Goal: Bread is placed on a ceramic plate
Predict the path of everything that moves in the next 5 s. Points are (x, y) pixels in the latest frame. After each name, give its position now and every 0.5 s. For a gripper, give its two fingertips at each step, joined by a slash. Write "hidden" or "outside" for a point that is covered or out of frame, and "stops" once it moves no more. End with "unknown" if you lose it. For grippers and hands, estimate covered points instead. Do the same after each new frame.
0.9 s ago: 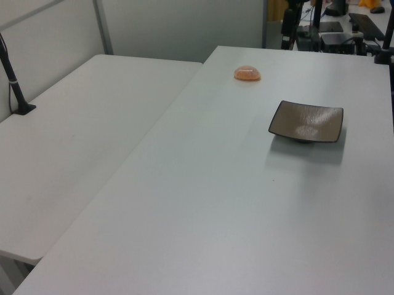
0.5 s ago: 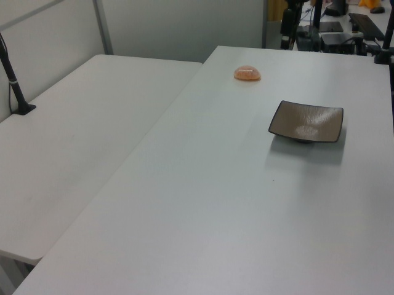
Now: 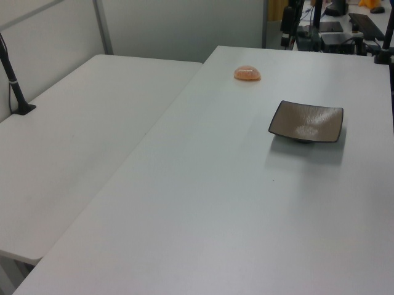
orange bread roll: (247, 73) (247, 73) (247, 73) (247, 73) (247, 73) (247, 73) (247, 73) (247, 73) (247, 73) (246, 74) (241, 58)
gripper: (291, 36)/(284, 46) (292, 35)/(285, 45) (276, 34)/(267, 44) (260, 28)/(250, 37) (254, 38)/(243, 47) (249, 52)/(239, 62) (249, 61)/(238, 71) (253, 60)/(243, 70) (253, 67)/(243, 78) (249, 71)/(244, 76) (243, 58)/(239, 62)

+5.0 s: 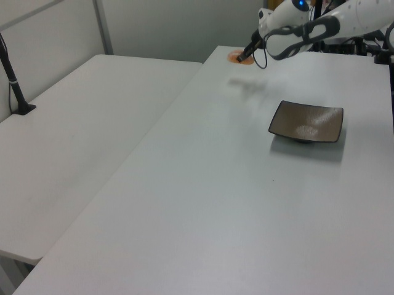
orange bread roll: (241, 57) (249, 39) (269, 47) (291, 77) (297, 106) (300, 121) (302, 125) stops
gripper: (243, 57)/(239, 61) (250, 34)/(246, 37) (274, 41)/(271, 44) (294, 79)/(293, 83) (297, 109)/(295, 113) (301, 118)/(298, 124) (304, 110)/(297, 123) (301, 75)/(292, 87) (307, 34)/(294, 41) (311, 24)/(298, 31) (296, 26)/(289, 33)

